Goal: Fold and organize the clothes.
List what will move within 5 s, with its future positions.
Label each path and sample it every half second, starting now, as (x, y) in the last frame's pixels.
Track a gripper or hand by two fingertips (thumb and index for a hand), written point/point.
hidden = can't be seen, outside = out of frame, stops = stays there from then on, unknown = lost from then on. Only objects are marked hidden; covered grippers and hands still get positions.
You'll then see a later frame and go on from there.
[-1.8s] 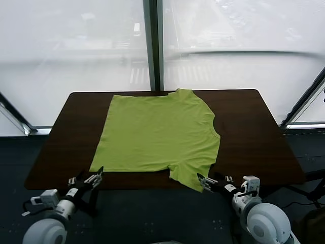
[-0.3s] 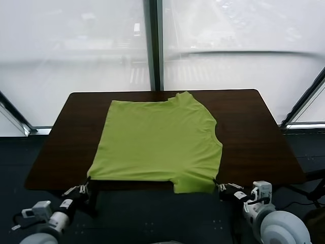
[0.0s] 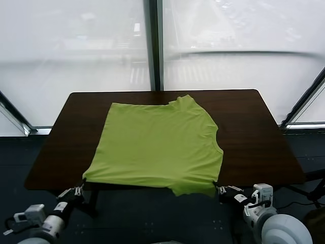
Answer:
green t-shirt: (159, 145) (161, 139) (161, 133) (160, 130) (160, 129) (159, 129) (159, 129) (159, 129) (159, 129) (160, 133) (160, 140)
grey handheld controller: hidden hidden hidden (324, 74) (323, 76) (322, 76) (323, 79) (324, 83) (323, 86) hidden hidden
human hand: outside outside outside (324, 76)/(318, 83) (324, 72)/(315, 84) (324, 70)/(313, 83) (324, 78)/(317, 87) (324, 84)/(319, 92) (324, 83)/(317, 94) outside outside
robot's left gripper: (83, 175)/(85, 174) (90, 158)/(92, 158) (89, 137)/(91, 136) (92, 129)/(93, 129) (92, 131)/(94, 130) (93, 130)/(100, 129) (83, 134)/(101, 130) (88, 146)/(106, 142) (96, 147)/(99, 146) (95, 149)/(96, 148) (92, 160)/(94, 160)
robot's right gripper: (215, 178)/(213, 178) (215, 158)/(213, 158) (214, 146)/(212, 146) (211, 134)/(209, 134) (207, 133)/(206, 133) (210, 132)/(203, 132) (224, 141)/(206, 145) (223, 153)/(206, 157) (216, 155)/(213, 156) (224, 159)/(223, 160) (225, 172)/(224, 173)

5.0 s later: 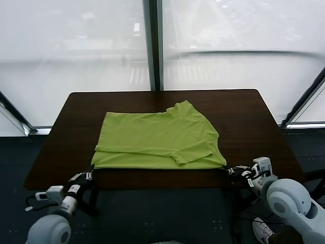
green t-shirt: (160, 140) (157, 145) (155, 149) stops
grey handheld controller: hidden hidden hidden (324, 68) (320, 69) (313, 70) (309, 68) (308, 70) (308, 71) (313, 68) (318, 70)
human hand: outside outside outside (324, 69)/(321, 74) (323, 68)/(313, 75) (317, 68)/(304, 74) (313, 66)/(300, 73) (311, 68)/(299, 75) (312, 68)/(300, 76) (316, 66)/(304, 73) (322, 69)/(310, 77)
robot's left gripper: (92, 160)/(94, 160) (88, 172)/(90, 172) (75, 175)/(93, 173) (74, 159)/(95, 157) (83, 128)/(101, 124) (92, 119)/(108, 116) (94, 115)/(109, 112) (96, 116)/(108, 113) (102, 116)/(104, 116) (100, 115)/(101, 115) (92, 116)/(93, 116)
robot's right gripper: (225, 172)/(224, 173) (224, 177)/(222, 178) (232, 172)/(215, 178) (230, 132)/(212, 136) (207, 111)/(191, 114) (204, 114)/(188, 116) (201, 115)/(186, 117) (198, 116)/(186, 117) (193, 116)/(191, 116) (194, 112)/(193, 112) (203, 115)/(202, 115)

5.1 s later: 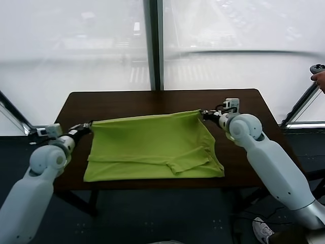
green t-shirt: (154, 147) (155, 154) (156, 157) (156, 158) (156, 158) (156, 158) (156, 158) (156, 158) (154, 155) stops
grey handheld controller: (319, 71) (323, 78) (323, 84) (323, 88) (323, 89) (321, 85) (320, 82) (320, 81) (320, 80) (319, 82) (319, 86)
human hand: (323, 70)/(311, 78) (324, 77)/(318, 84) (324, 84)/(320, 91) (324, 88)/(320, 95) (324, 89)/(317, 96) (324, 85)/(315, 92) (324, 81)/(313, 88) (324, 79)/(313, 87) (324, 78)/(311, 85) (323, 81)/(311, 88) (322, 84)/(312, 92)
robot's left gripper: (91, 118)/(92, 118) (94, 133)/(96, 132) (92, 145)/(94, 145) (91, 154)/(92, 154) (81, 158)/(95, 157) (76, 143)/(95, 140) (83, 141)/(100, 138) (94, 140)/(95, 140) (88, 137)/(90, 136) (76, 140)/(94, 137) (76, 148)/(91, 143)
robot's right gripper: (205, 118)/(204, 118) (212, 132)/(210, 133) (209, 148)/(208, 149) (209, 153)/(208, 154) (214, 146)/(204, 150) (222, 128)/(204, 132) (215, 134)/(199, 137) (206, 134)/(205, 134) (207, 132)/(206, 132) (216, 121)/(199, 124) (229, 116)/(210, 122)

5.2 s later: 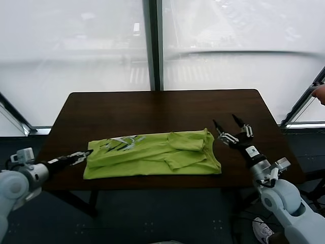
green t-shirt: (154, 155) (154, 155) (154, 155) (154, 155) (130, 155) (129, 154) (145, 154) (150, 154) (153, 155) stops
robot's left gripper: (79, 151)/(94, 147) (85, 157)/(99, 154) (91, 157)/(104, 154) (99, 155)/(101, 155) (72, 150)/(75, 149) (89, 145)/(91, 145) (132, 140)/(134, 139) (158, 141)/(160, 141) (167, 144)/(170, 143) (180, 154)/(196, 151) (162, 139)/(180, 141)
robot's right gripper: (236, 119)/(218, 124) (242, 121)/(222, 125) (243, 123)/(224, 128) (246, 124)/(226, 128) (245, 119)/(225, 122) (247, 120)/(227, 123) (268, 132)/(245, 134) (267, 138)/(245, 140) (266, 142)/(243, 144) (263, 143)/(240, 145) (226, 143)/(206, 149)

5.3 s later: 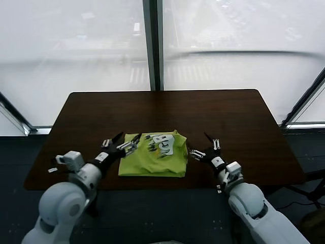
green t-shirt: (153, 155) (153, 155) (153, 155) (154, 155) (162, 153) (192, 145) (206, 142) stops
robot's left gripper: (121, 129)/(140, 130) (108, 136)/(127, 136) (105, 140)/(125, 140) (102, 143)/(123, 142) (100, 145)/(120, 144) (100, 144)/(121, 143) (102, 146)/(122, 144) (97, 150)/(117, 148) (94, 152)/(114, 150) (93, 152)/(114, 150) (90, 151)/(111, 148)
robot's right gripper: (200, 136)/(182, 144) (194, 134)/(177, 139) (191, 143)/(174, 149) (189, 152)/(171, 159) (185, 156)/(183, 156) (223, 142)/(221, 143) (254, 133)/(237, 138) (228, 127)/(208, 135) (197, 129)/(179, 138) (190, 136)/(173, 145) (182, 142)/(180, 144)

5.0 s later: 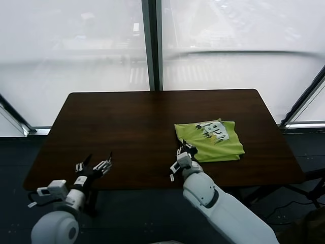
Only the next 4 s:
green t-shirt: (209, 142) (161, 132) (133, 127) (173, 136) (180, 136) stops
robot's left gripper: (90, 151)/(111, 148) (71, 149)/(92, 144) (45, 152)/(67, 145) (59, 145)/(80, 139) (75, 144)/(97, 141) (79, 161)/(103, 165) (76, 183)/(100, 186) (74, 185)/(99, 188) (74, 186)/(98, 190)
robot's right gripper: (182, 142)/(180, 144) (151, 134)/(149, 135) (131, 102)/(129, 102) (210, 128)/(199, 127) (239, 111)/(220, 113) (270, 143)/(245, 144) (270, 176)/(245, 176) (260, 180)/(236, 180) (259, 179)/(235, 180)

